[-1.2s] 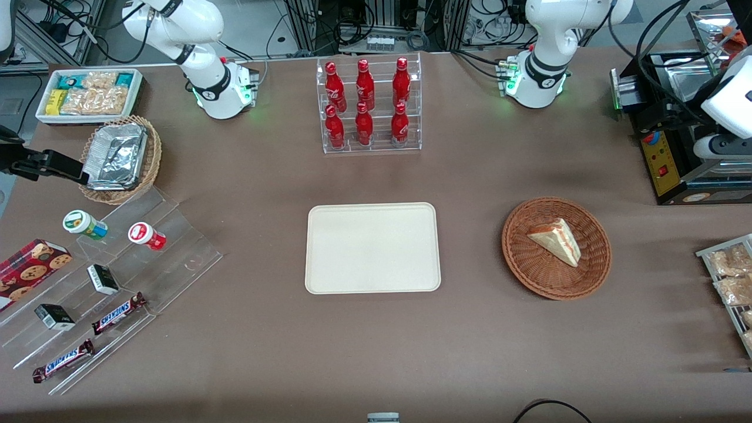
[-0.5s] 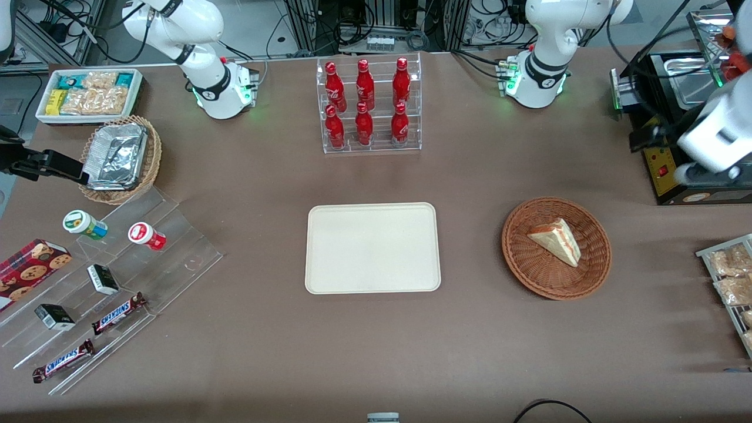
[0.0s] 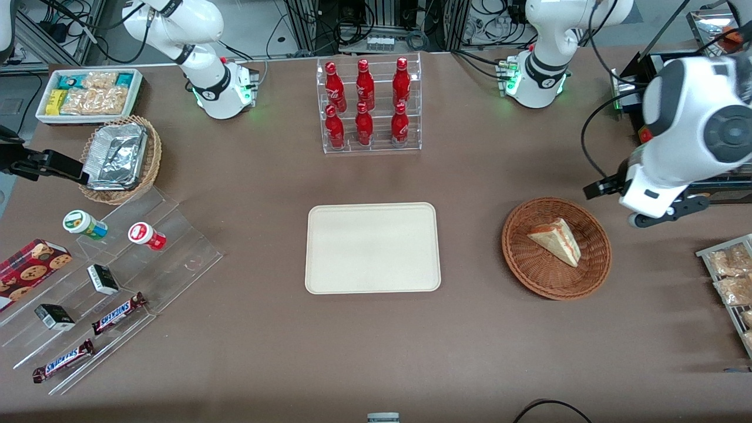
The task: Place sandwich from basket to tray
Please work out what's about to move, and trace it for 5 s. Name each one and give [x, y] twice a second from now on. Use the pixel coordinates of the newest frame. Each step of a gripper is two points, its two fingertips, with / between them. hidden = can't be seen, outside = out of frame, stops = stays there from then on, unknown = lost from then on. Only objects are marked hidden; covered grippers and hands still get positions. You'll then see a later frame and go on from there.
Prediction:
triangular sandwich: [557, 240] [557, 240] [557, 240] [557, 240] [557, 240] [558, 241] [534, 234] [508, 226] [452, 227] [382, 236] [378, 244]
gripper: [592, 193]/[631, 180] [572, 215]/[596, 194] [559, 222]/[578, 201] [554, 232]/[572, 212] [550, 236]/[568, 216] [552, 233]/[562, 222] [553, 232]/[556, 228] [531, 210]/[535, 207] [439, 202]/[445, 201] [380, 215]/[385, 214] [375, 225]/[380, 225]

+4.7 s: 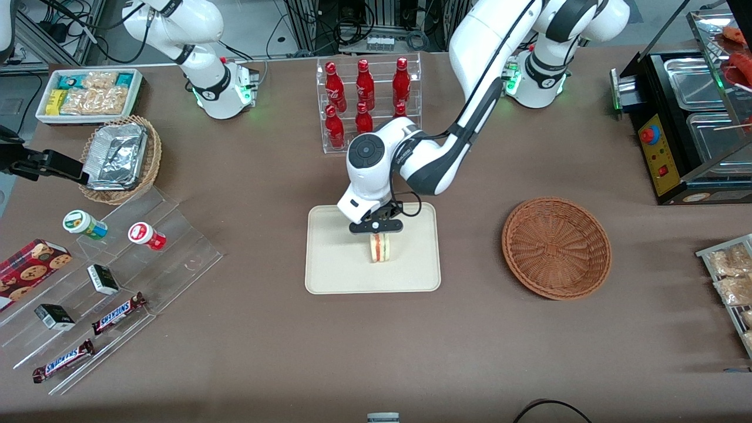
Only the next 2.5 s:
gripper: [377, 222]/[382, 222] [374, 228]/[379, 227] [366, 229]/[391, 227] [425, 203]/[464, 193] [545, 167]/[592, 161] [644, 139]/[692, 141]

